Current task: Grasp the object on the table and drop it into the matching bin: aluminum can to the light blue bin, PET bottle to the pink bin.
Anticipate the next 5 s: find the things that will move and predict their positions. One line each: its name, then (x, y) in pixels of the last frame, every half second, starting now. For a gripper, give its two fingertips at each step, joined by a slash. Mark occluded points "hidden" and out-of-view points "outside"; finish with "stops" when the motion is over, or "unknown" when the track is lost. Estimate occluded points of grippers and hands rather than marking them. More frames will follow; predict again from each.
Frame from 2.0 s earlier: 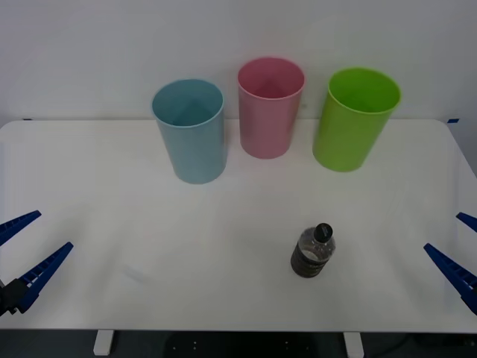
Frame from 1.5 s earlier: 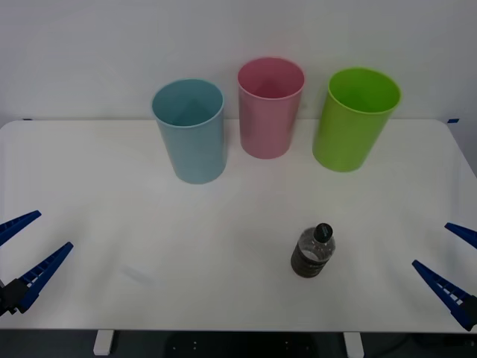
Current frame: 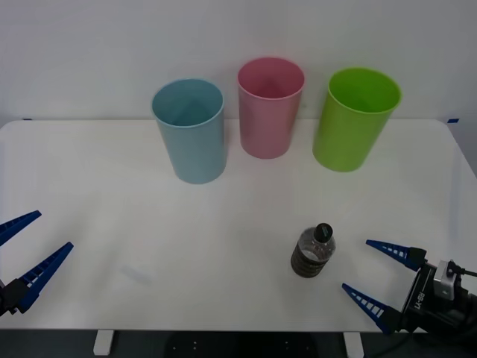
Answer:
PET bottle with black cap: (313, 251) (313, 251) (313, 251) (313, 251) (314, 250) (317, 244) (319, 231) (322, 212) (329, 177) (335, 132) (331, 86)
right gripper: (343, 285)/(367, 242) (319, 280)/(345, 238) (303, 274)/(327, 234) (291, 265)/(318, 227) (292, 260)/(316, 227) (298, 250)/(314, 232) (299, 237)/(316, 220) (301, 218)/(319, 203) (305, 185)/(325, 171) (309, 141)/(330, 128) (304, 96)/(325, 84)

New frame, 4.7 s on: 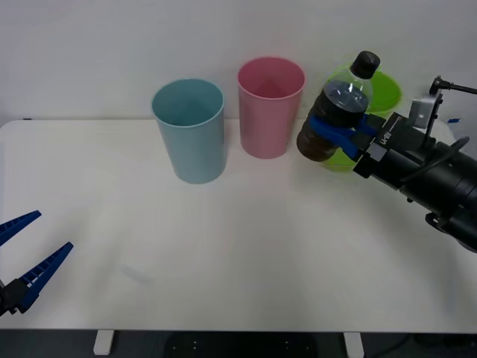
PET bottle with black cap: (338, 109) (325, 65) (308, 45) (291, 32) (281, 25) (279, 23) (267, 92) (263, 116) stops
right gripper: (311, 119)/(332, 107) (297, 76)/(319, 65) (283, 55)/(306, 45) (269, 40)/(292, 31) (261, 32)/(285, 24) (258, 30)/(286, 21) (251, 30)/(291, 18) (263, 53)/(306, 35) (284, 85)/(326, 60) (305, 117)/(345, 86) (334, 167)/(371, 128)

